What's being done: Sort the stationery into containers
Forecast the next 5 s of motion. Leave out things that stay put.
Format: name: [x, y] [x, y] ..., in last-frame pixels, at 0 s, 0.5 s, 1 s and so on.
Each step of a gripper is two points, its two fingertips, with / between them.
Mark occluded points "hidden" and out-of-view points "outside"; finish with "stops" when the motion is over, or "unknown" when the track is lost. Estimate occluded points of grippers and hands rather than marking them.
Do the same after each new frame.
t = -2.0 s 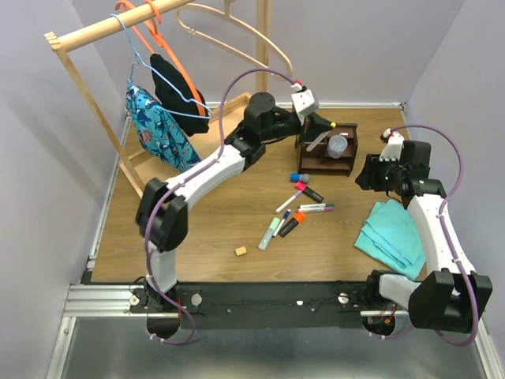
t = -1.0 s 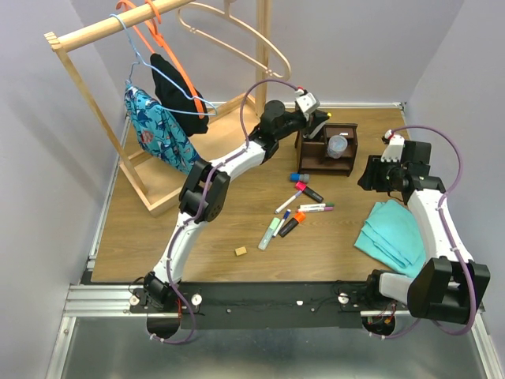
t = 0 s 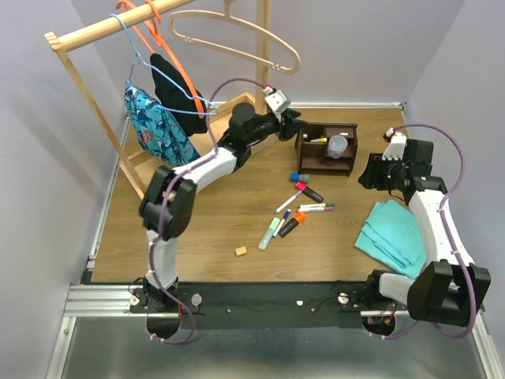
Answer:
white marker with lavender cap: [289, 201] [289, 201] [289, 201] [289, 201] [282, 204] [313, 146] [328, 129] [321, 130] [317, 133] stops
robot's left gripper: [300, 114]/[306, 122] [290, 188]/[295, 196] [294, 186]/[299, 193] [294, 192]/[298, 198] [295, 199]/[295, 199] [325, 137]/[325, 137] [337, 119]/[337, 119] [330, 116]/[330, 116] [320, 121]/[324, 127] [312, 136]/[316, 145] [302, 205]/[307, 213]

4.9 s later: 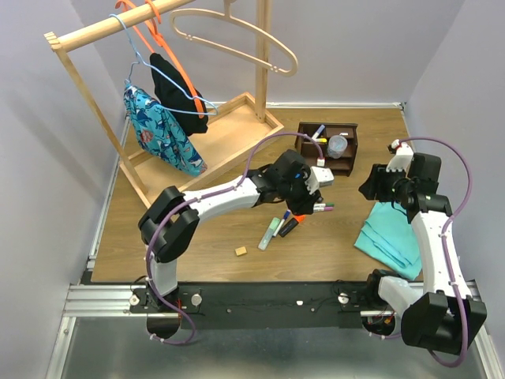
white marker with dark blue cap: [282, 223] [281, 222] [281, 226] [278, 233] [276, 235] [278, 234] [309, 201] [316, 136] [324, 110] [317, 122] [315, 130]
pale green highlighter: [269, 234] [269, 234] [268, 233] [267, 233] [266, 234] [261, 230] [256, 226] stops
black highlighter with orange cap: [292, 224] [292, 224] [292, 225] [302, 240] [305, 244] stops
robot's left gripper: [308, 203]/[312, 212] [287, 211]/[292, 218] [290, 212]/[291, 213] [286, 217]/[290, 226] [279, 222]/[283, 228] [281, 230]/[282, 231] [324, 195]/[325, 197] [321, 123]/[322, 125] [332, 99]/[333, 101] [323, 112]/[324, 114] [314, 124]/[318, 129]
robot's right gripper: [361, 188]/[373, 188] [360, 177]/[372, 178] [367, 171]/[380, 170] [363, 177]/[375, 176] [362, 177]/[375, 176] [362, 177]/[375, 176] [362, 175]/[374, 174] [363, 170]/[375, 169] stops

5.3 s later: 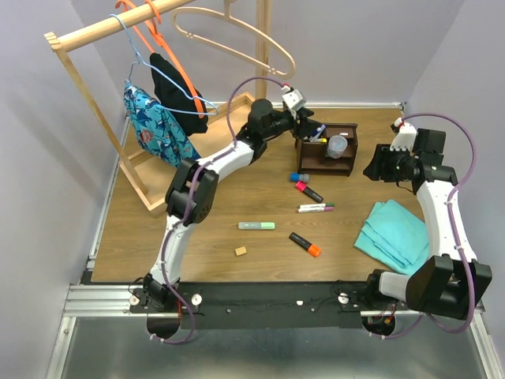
pale green highlighter: [256, 226] [256, 226] [256, 226] [256, 225] [256, 224] [288, 180] [320, 137] [327, 117] [315, 123] [311, 132] [309, 137]
robot's left gripper: [313, 113]/[320, 122] [280, 167]/[285, 190] [268, 208]/[270, 231] [266, 214]/[268, 231] [266, 219]/[267, 228] [301, 190]/[302, 193] [327, 129]/[329, 132] [332, 108]/[334, 111] [315, 113]/[317, 116] [308, 120]/[317, 131] [300, 109]/[311, 126]
robot's right gripper: [365, 171]/[377, 171] [365, 172]/[377, 171] [363, 172]/[376, 171] [363, 173]/[376, 172] [363, 174]/[376, 174] [362, 176]/[375, 176] [362, 176]/[375, 176] stops

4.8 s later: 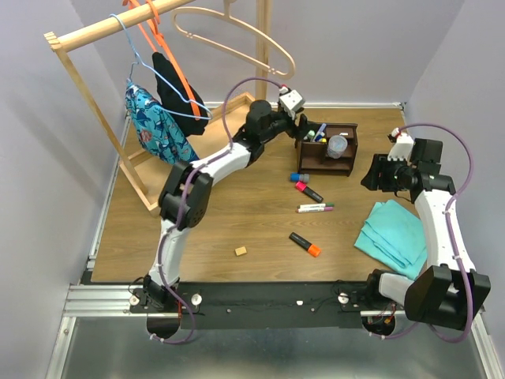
black highlighter with orange cap: [305, 244] [305, 244] [305, 244] [305, 245] [313, 220] [327, 163] [322, 116] [310, 118] [311, 121] [312, 126] [313, 131]
robot's left gripper: [303, 109]/[315, 123] [310, 187]/[306, 209] [311, 238]/[302, 254] [314, 243]/[307, 257] [312, 246]/[310, 251] [330, 122]/[331, 128] [325, 109]/[326, 113] [314, 111]/[316, 115] [314, 112]/[316, 116] [312, 117]/[315, 123] [302, 118]/[308, 128]

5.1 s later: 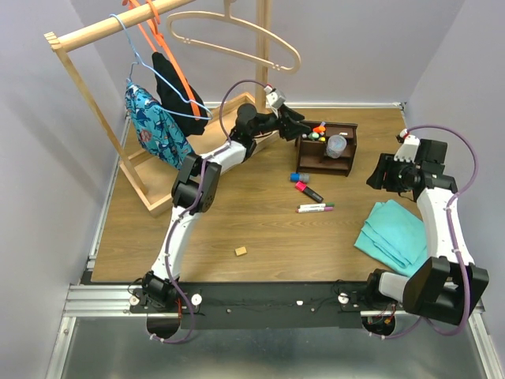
white marker with pink cap: [315, 209] [315, 209] [315, 209] [315, 209] [316, 210] [316, 210] [316, 211] [315, 213] [318, 192] [327, 138] [323, 120]
robot's left gripper: [302, 116]/[308, 126] [309, 140]/[313, 155] [317, 196]/[318, 210] [325, 209]/[325, 218] [328, 207]/[328, 215] [329, 205]/[330, 213] [325, 206]/[326, 215] [325, 210]/[326, 212] [337, 203]/[337, 204] [333, 112]/[333, 114] [328, 111]/[328, 112]
robot's right gripper: [368, 181]/[382, 183] [366, 174]/[379, 176] [365, 175]/[376, 174] [365, 172]/[377, 172] [364, 173]/[375, 173] [364, 174]/[375, 173] [364, 175]/[374, 175] [363, 175]/[374, 175] [365, 175]/[376, 175] [367, 173]/[377, 173] [372, 168]/[383, 169]

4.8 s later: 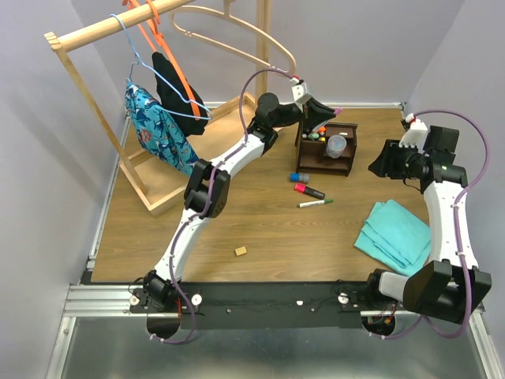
white marker with pink cap: [327, 121] [315, 120] [311, 126] stops
robot's left gripper: [332, 110]/[333, 111] [321, 109]/[321, 110] [311, 118]/[312, 119] [309, 107]/[314, 117] [328, 163]/[330, 176] [319, 195]/[321, 205] [321, 195]/[323, 205] [324, 194]/[325, 202] [326, 196]/[327, 202] [326, 202]/[327, 207] [329, 206]/[329, 208]
robot's right gripper: [370, 167]/[381, 167] [378, 173]/[389, 174] [379, 174]/[390, 175] [375, 179]/[386, 180] [375, 177]/[386, 178] [374, 178]/[385, 179] stops

